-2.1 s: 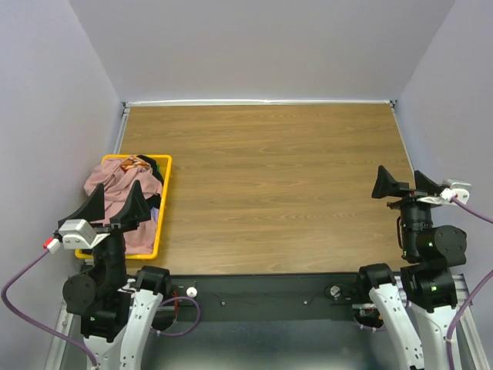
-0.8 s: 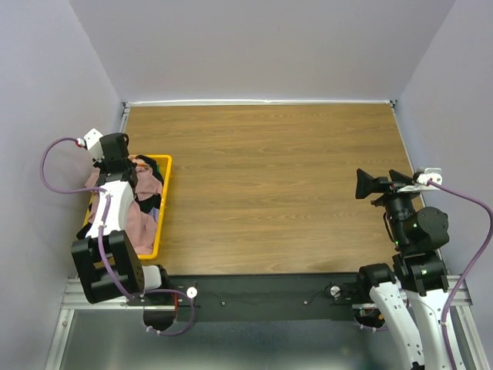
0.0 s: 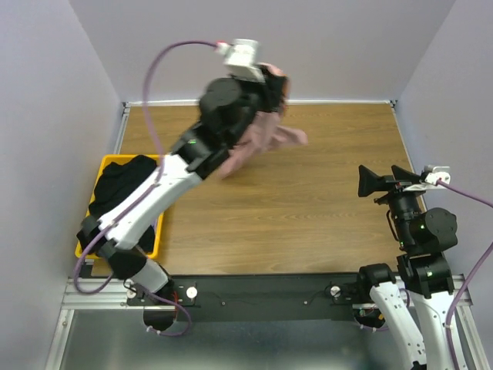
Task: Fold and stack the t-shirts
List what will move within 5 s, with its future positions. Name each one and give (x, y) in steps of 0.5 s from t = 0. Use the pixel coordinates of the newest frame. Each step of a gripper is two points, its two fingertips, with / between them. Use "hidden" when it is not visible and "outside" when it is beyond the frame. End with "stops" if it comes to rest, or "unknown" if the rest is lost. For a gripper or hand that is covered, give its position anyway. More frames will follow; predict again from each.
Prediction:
pink t-shirt with pixel print: (260, 133) (318, 158) (330, 163) (330, 163) (326, 166) (305, 178) (276, 193) (276, 193) (276, 193) (276, 193) (279, 187)
robot's left gripper: (269, 75)/(283, 76) (277, 145)/(303, 155) (200, 165)/(225, 165) (191, 171)/(216, 171) (190, 171)/(216, 171) (190, 171)/(216, 170) (207, 183)/(227, 182) (217, 189)/(232, 189) (219, 189)/(229, 189) (220, 190)/(230, 190) (207, 185)/(207, 185)
robot's right gripper: (361, 164)/(391, 164) (358, 164)/(387, 164) (320, 146)/(340, 150) (308, 138)/(321, 141) (311, 143)/(311, 143) (258, 214)/(262, 211) (298, 183)/(316, 181) (299, 187)/(316, 186) (300, 190)/(317, 189) (300, 191)/(317, 190) (303, 194)/(318, 194)

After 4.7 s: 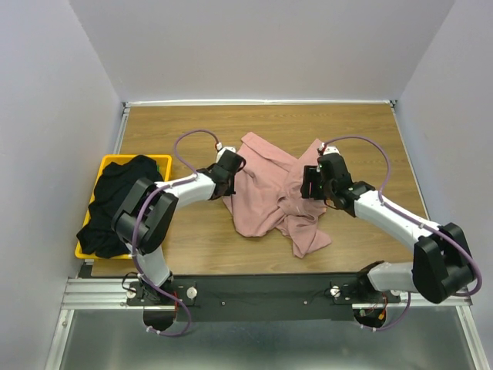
pink t-shirt with pixel print: (276, 193) (281, 184) (280, 178) (274, 176) (273, 175) (270, 169) (269, 166) (269, 166) (269, 166) (270, 153) (268, 108)
robot's left gripper: (225, 190)/(225, 190) (198, 183)/(198, 183) (185, 178)/(185, 178) (186, 176)/(186, 176) (185, 175)/(185, 175) (177, 152)/(177, 152) (185, 155)/(185, 155) (185, 158)/(185, 158) (185, 158)/(185, 158) (184, 156)/(184, 156) (157, 47)/(157, 47)
robot's right gripper: (301, 189)/(319, 189) (318, 192)/(318, 192) (357, 147)/(364, 151) (319, 198)/(335, 203) (326, 208)/(329, 208) (373, 125)/(385, 130) (339, 180)/(351, 185) (319, 192)/(332, 197) (316, 192)/(326, 196) (326, 188)/(326, 188) (395, 55)/(395, 55)

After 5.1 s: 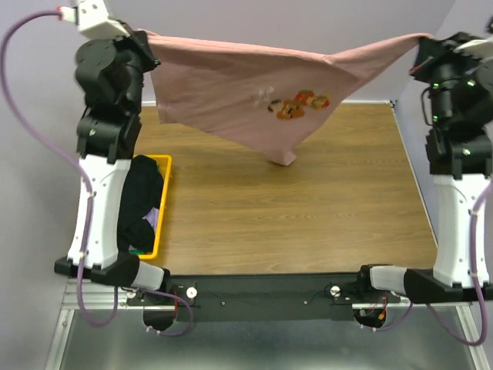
pink t-shirt with pixel print: (266, 89) (284, 143) (293, 197) (275, 205) (268, 207) (268, 209) (267, 212) stops
robot's left gripper: (141, 33)/(141, 33) (79, 67)/(79, 67) (164, 97)/(164, 97) (201, 126)/(201, 126) (200, 114)/(200, 114) (194, 131)/(194, 131) (190, 136)/(190, 136) (189, 144)/(189, 144) (187, 151)/(187, 151) (186, 153)/(186, 153) (187, 158)/(187, 158)
robot's right gripper: (424, 37)/(424, 37) outside (427, 83)/(427, 83) (359, 138)/(359, 138) (361, 135)/(361, 135) (358, 152)/(358, 152) (354, 178)/(354, 178) (349, 196)/(349, 196) (343, 210)/(343, 210) (345, 203)/(345, 203) (346, 202)/(346, 202)

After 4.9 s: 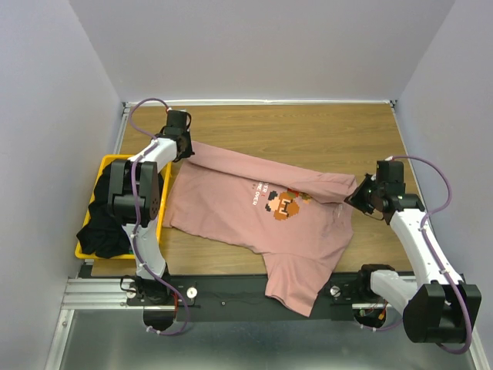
robot's left gripper: (186, 155)/(186, 155) (188, 161)/(188, 161) (184, 160)/(184, 160) (176, 150)/(189, 149) (194, 148)/(206, 148) (196, 155)/(207, 154) stops
robot's right gripper: (346, 200)/(346, 200) (340, 214)/(345, 218) (347, 193)/(356, 201) (349, 179)/(357, 186) (347, 177)/(353, 182) (342, 181)/(347, 186) (346, 183)/(346, 183) (345, 194)/(345, 194) (346, 196)/(348, 199) (352, 178)/(357, 184) (354, 180)/(357, 184)

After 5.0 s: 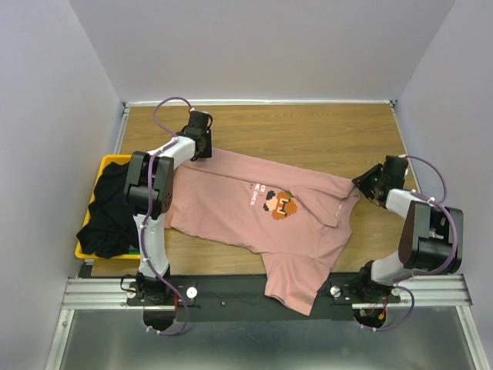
robot's left gripper: (196, 155)/(206, 155) (196, 155)/(206, 155) (195, 155)/(207, 155) (190, 152)/(210, 150) (177, 143)/(202, 140) (171, 170)/(195, 166) stops
robot's right gripper: (354, 180)/(357, 184) (360, 184)/(360, 184) (360, 189)/(361, 190) (362, 179)/(369, 186) (321, 194)/(334, 197) (308, 210)/(320, 209) (314, 209)/(317, 208) (316, 189)/(317, 189) (314, 174)/(314, 174) (315, 165)/(320, 163) (313, 169)/(324, 171)

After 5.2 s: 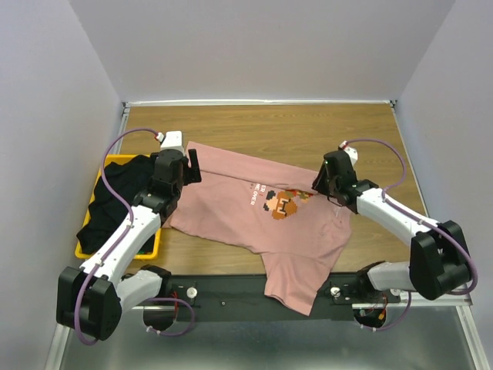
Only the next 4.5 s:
robot's left gripper: (172, 169)/(196, 166) (172, 169)/(196, 166) (172, 170)/(196, 167) (172, 170)/(196, 167) (173, 170)/(197, 167) (173, 170)/(198, 167) (175, 170)/(199, 167) (176, 170)/(200, 168) (186, 172)/(210, 172) (192, 174)/(215, 175)
robot's right gripper: (313, 182)/(323, 186) (312, 183)/(320, 189) (313, 186)/(320, 192) (313, 186)/(320, 191) (313, 187)/(315, 189) (312, 189)/(312, 189) (308, 204)/(308, 204) (299, 208)/(299, 208) (304, 200)/(310, 204) (339, 205)/(343, 208)

